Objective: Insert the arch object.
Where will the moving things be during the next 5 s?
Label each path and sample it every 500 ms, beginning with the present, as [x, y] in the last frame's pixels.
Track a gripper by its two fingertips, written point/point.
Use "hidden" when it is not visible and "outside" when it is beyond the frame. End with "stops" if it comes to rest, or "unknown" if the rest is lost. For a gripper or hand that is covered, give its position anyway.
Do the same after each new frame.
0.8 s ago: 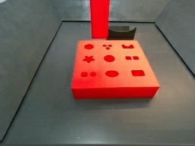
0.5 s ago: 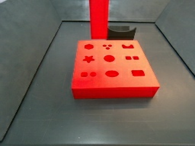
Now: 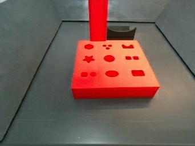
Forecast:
red arch-shaped peg: [98, 15] [108, 13] [113, 12] [118, 9] [125, 7] [131, 7] [135, 11] [141, 16] [143, 20] [141, 21] [138, 22]
gripper: outside outside outside outside outside outside outside outside [151, 9]/[138, 9] [147, 8]/[135, 9] [146, 8]/[134, 9]

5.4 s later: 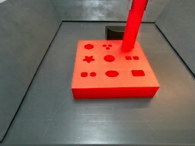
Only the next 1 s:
gripper: [143, 9]/[130, 9] [144, 10]/[131, 9] [143, 15]/[131, 15]

